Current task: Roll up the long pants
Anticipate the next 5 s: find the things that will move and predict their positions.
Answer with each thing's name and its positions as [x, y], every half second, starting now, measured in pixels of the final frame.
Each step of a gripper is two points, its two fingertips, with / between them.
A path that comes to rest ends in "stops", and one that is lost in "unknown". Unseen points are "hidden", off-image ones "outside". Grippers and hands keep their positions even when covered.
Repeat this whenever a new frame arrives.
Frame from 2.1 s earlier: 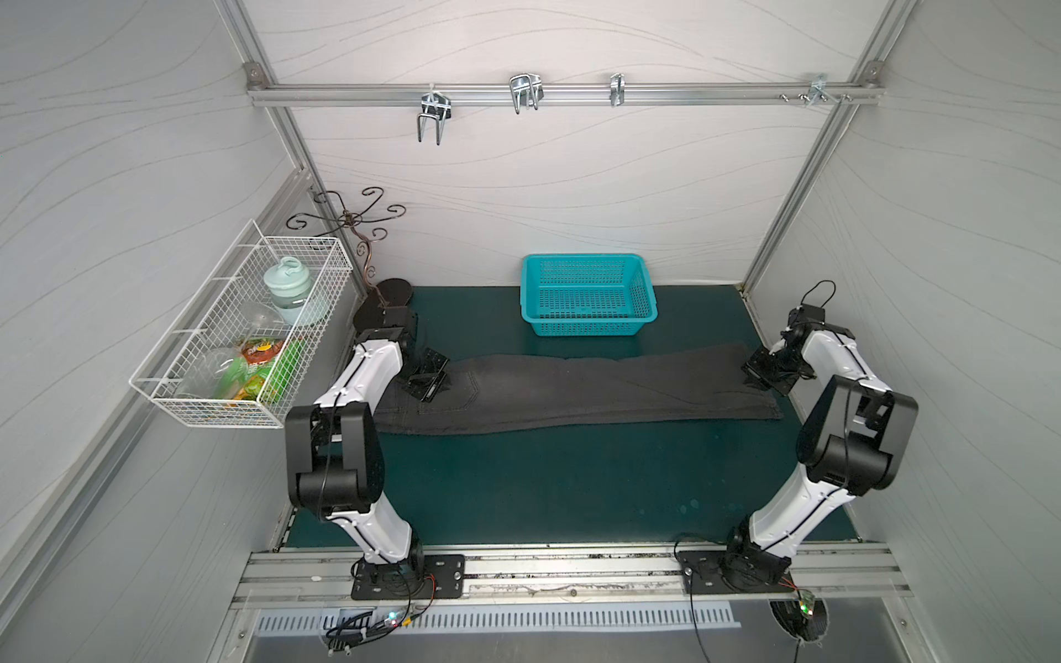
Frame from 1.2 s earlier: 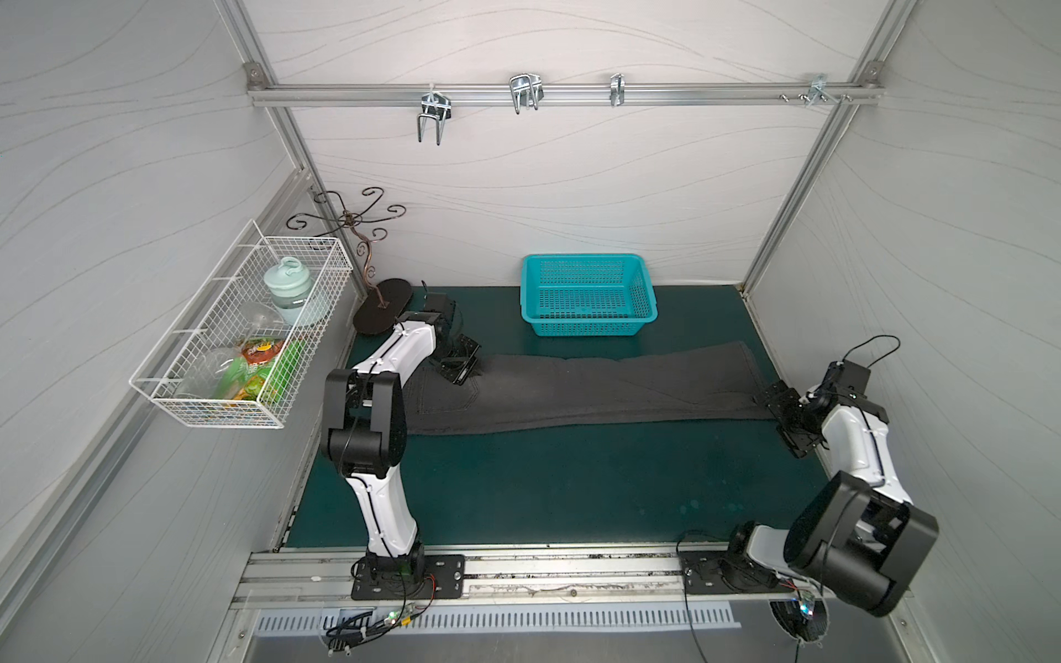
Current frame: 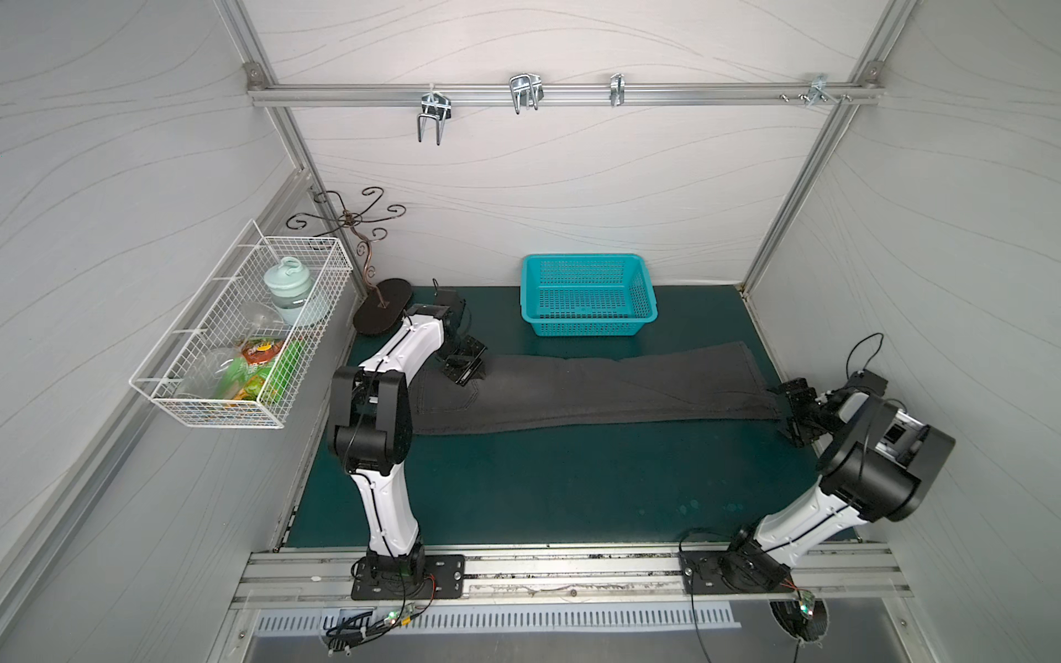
dark gray long pants: [577, 391] [574, 390] [572, 390] [555, 392] [557, 395] [543, 392] [541, 381] [536, 382] [524, 384] [518, 389] [515, 392]
robot's left gripper: [485, 377]/[485, 376] [485, 377]/[485, 377] [489, 375]/[489, 375] [570, 374]/[571, 374] [617, 388]/[618, 388] [633, 394]/[633, 394] [632, 391]/[632, 391] [601, 382]/[601, 381] [581, 374]/[581, 373] [540, 364]/[540, 363] [522, 375]/[523, 374]
robot's right gripper: [769, 392]/[782, 428] [760, 391]/[768, 405] [760, 396]/[761, 398] [763, 357]/[765, 359] [773, 333]/[774, 335] [704, 283]/[706, 284] [597, 286]/[599, 287] [576, 294]/[578, 294] [527, 320]/[529, 320] [501, 346]/[503, 346] [481, 366]/[483, 366]

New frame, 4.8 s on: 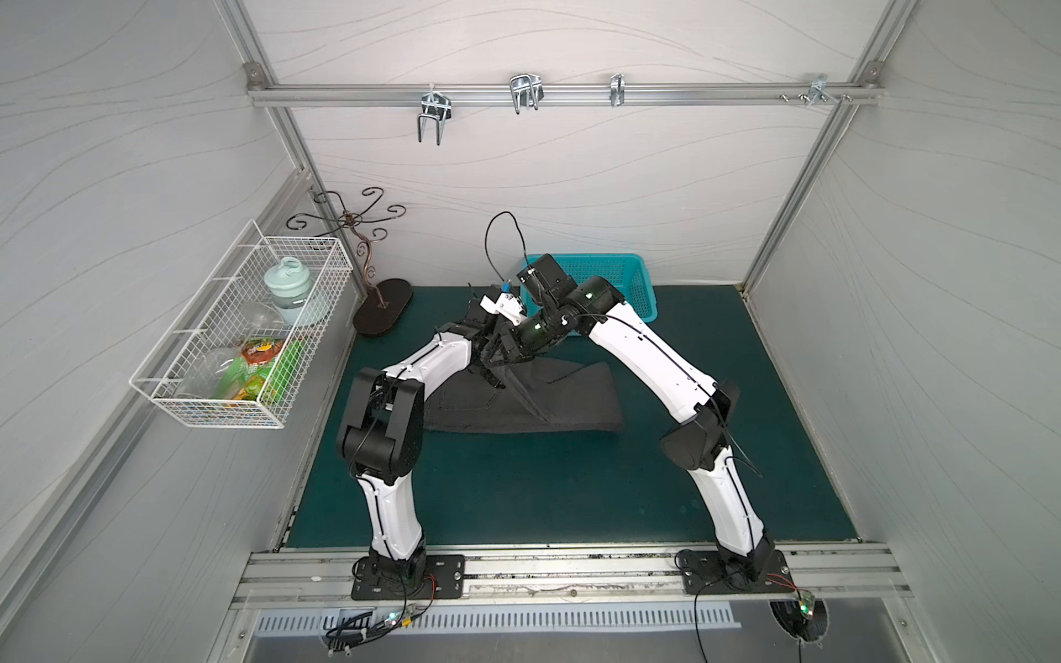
dark gray long pants: [516, 391] [514, 394] [515, 397] [517, 400] [519, 402] [517, 406] [512, 413] stops
robot's left gripper: [529, 373]/[529, 372] [515, 375]/[515, 375] [509, 379]/[509, 379] [475, 411]/[483, 407] [418, 402]/[430, 398] [406, 390]/[417, 385] [411, 390]/[420, 386] [433, 426]/[454, 414] [452, 458]/[474, 439] [434, 454]/[461, 436] [442, 454]/[467, 438]
robot's right gripper: [485, 363]/[486, 363] [479, 367]/[480, 367] [478, 382]/[479, 381] [487, 409]/[488, 409] [484, 421]/[485, 421] [472, 445]/[472, 445] [480, 465]/[487, 468] [561, 393]/[565, 397] [571, 381]/[576, 385] stops

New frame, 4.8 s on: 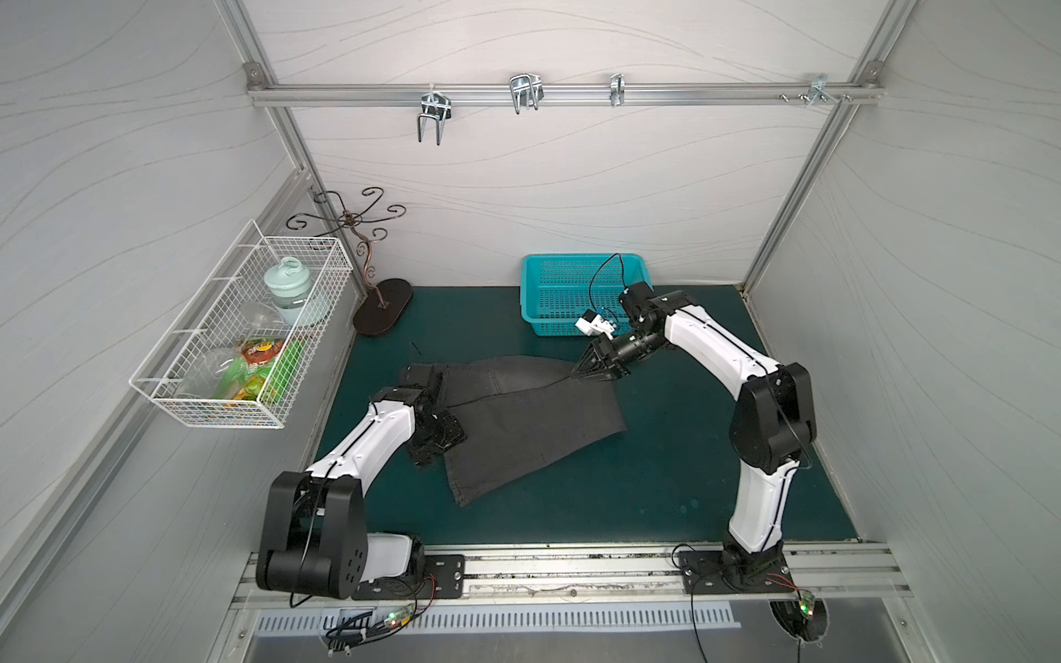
dark gray long pants: [509, 416] [509, 416] [509, 416] [509, 413] [509, 414] [509, 416] [512, 413] [514, 410] [514, 407] [511, 400] [505, 392]
robot's left gripper: [435, 458]/[462, 442] [450, 451]/[470, 438] [457, 448]/[459, 447] [454, 430]/[455, 430] [449, 427]/[456, 424] [435, 449]/[456, 440] [447, 440]/[466, 431] [462, 431]/[463, 430] [457, 418]/[459, 418] [454, 390]/[456, 390] [449, 358]/[451, 358]

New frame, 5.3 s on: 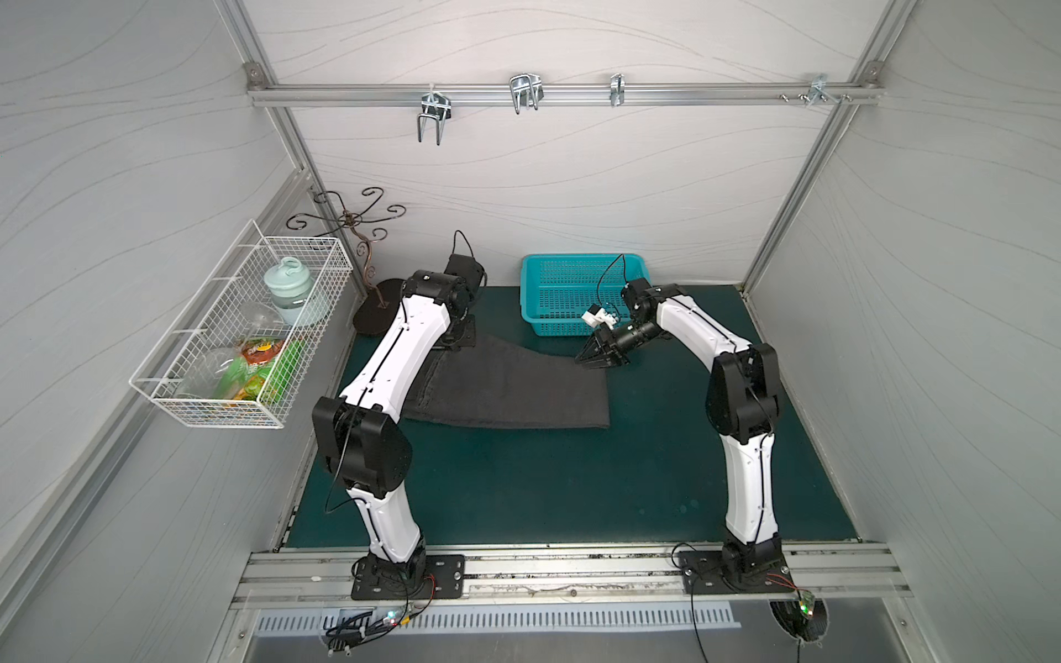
dark gray long pants: [501, 388] [496, 384] [491, 382] [489, 385] [489, 386] [489, 386] [490, 388] [498, 396] [502, 409] stops
robot's left gripper: [445, 345]/[447, 345] [442, 337]/[443, 337] [422, 338]/[424, 338] [421, 345]/[423, 346] [397, 340]/[418, 345] [418, 346]/[419, 346] [448, 362]/[448, 362] [444, 378]/[444, 378] [461, 364]/[461, 364] [479, 352]/[479, 352] [499, 299]/[502, 296]
robot's right gripper: [577, 362]/[582, 366] [578, 366]/[583, 370] [579, 368]/[585, 372] [583, 372]/[589, 377] [584, 378]/[591, 382] [585, 361]/[585, 361] [569, 378]/[569, 378] [571, 391]/[571, 391] [555, 451]/[555, 451] [533, 476]/[533, 476] [584, 375]/[584, 375]

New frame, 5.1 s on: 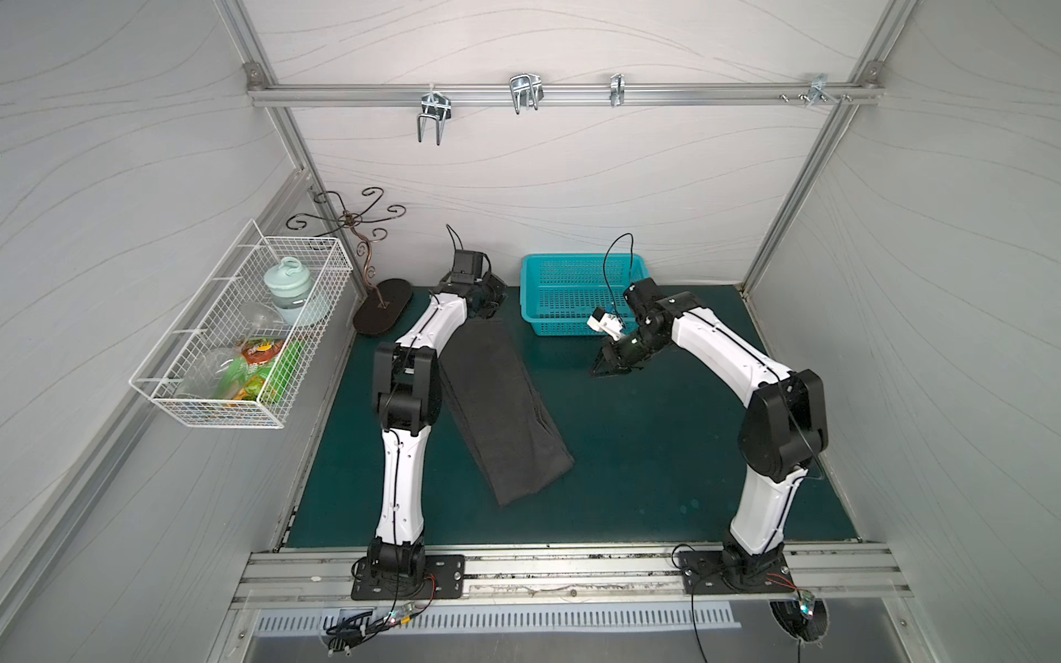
dark gray long pants: [499, 409] [499, 409] [499, 409] [499, 409] [499, 409] [499, 409] [502, 407] [508, 401] [515, 394] stops
teal plastic basket: [589, 293] [609, 296] [648, 298] [662, 301] stops
robot's left gripper: [507, 296]/[507, 295] [544, 291]/[544, 290] [588, 306]/[588, 306] [595, 310]/[595, 310] [518, 306]/[519, 305] [504, 372]/[504, 372] [505, 374]/[505, 373] [480, 383]/[480, 383] [477, 378]/[478, 378] [500, 360]/[500, 360] [492, 321]/[499, 316]
robot's right gripper: [589, 375]/[589, 375] [596, 379]/[596, 379] [599, 379]/[599, 379] [597, 388]/[597, 388] [565, 415]/[565, 415] [537, 428]/[537, 428] [543, 441]/[543, 441] [558, 426]/[558, 426] [556, 431]/[556, 431] [533, 460]/[533, 460] [571, 376]/[574, 375]

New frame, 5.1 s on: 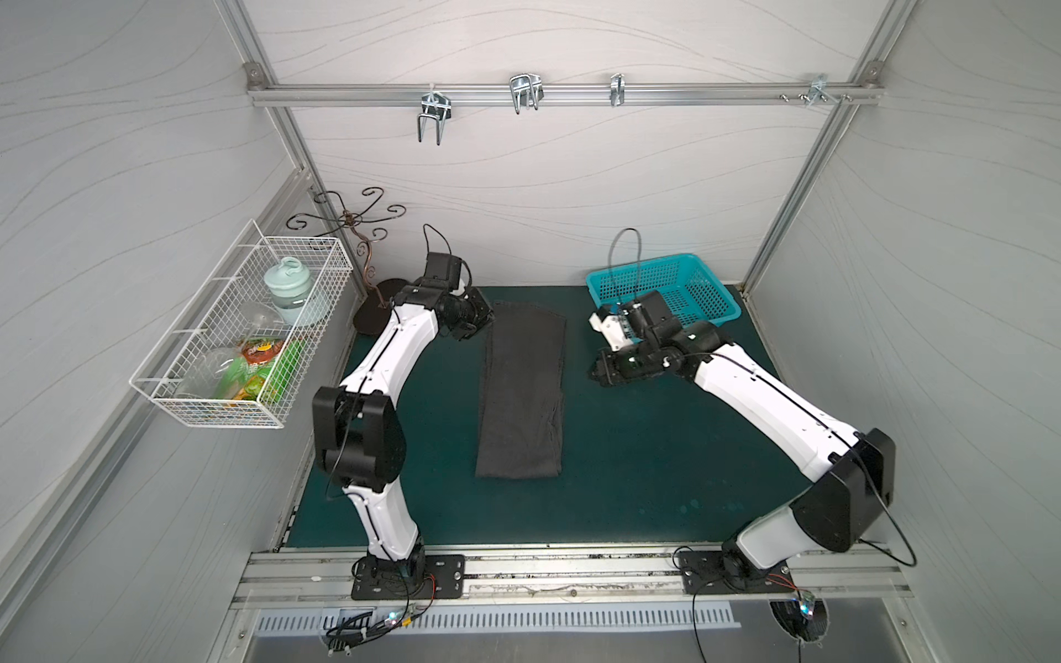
robot's left gripper: [491, 322]/[495, 318] [491, 396]/[491, 396] [495, 388]/[496, 387] [484, 389]/[484, 388] [482, 388]/[482, 387] [480, 389]/[480, 389] [479, 385]/[480, 385] [481, 395]/[481, 395] [482, 402]/[482, 401] [494, 397]/[495, 397] [504, 402]/[522, 394]
robot's right gripper: [588, 374]/[588, 374] [584, 437]/[584, 437] [560, 498]/[575, 454] [552, 507]/[555, 464] [539, 486]/[541, 448] [537, 465]/[537, 463] [541, 473]/[542, 472] [529, 470]/[530, 469] [527, 441]/[528, 441] stops

